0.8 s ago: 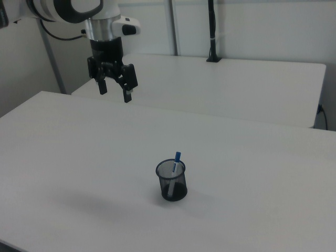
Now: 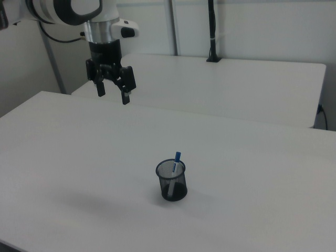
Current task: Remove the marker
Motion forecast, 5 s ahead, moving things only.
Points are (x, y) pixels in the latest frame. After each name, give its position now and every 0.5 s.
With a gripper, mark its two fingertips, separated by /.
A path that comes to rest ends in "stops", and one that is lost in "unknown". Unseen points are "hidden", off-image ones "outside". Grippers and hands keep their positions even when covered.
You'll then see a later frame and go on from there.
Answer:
gripper: (126, 103)/(104, 96) (128, 104)/(106, 96) (150, 118)/(128, 110) (185, 140)/(163, 131) (193, 150)/(174, 142) (193, 154)/(177, 149) (190, 161)/(173, 156) (187, 162)/(174, 159) (185, 163)/(176, 161) (184, 164)/(177, 162) (183, 163)/(178, 162)

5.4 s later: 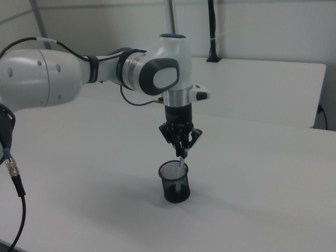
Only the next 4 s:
blue and white marker: (181, 170) (172, 148) (156, 147) (136, 160) (117, 173) (114, 179) (116, 183) stops
gripper: (185, 157)/(180, 156) (180, 134)/(175, 133) (150, 121)/(145, 120) (128, 142)/(123, 140) (120, 160)/(116, 159) (127, 162)/(122, 160) (136, 153)/(124, 150) (145, 124)/(124, 118) (137, 120)/(116, 112)

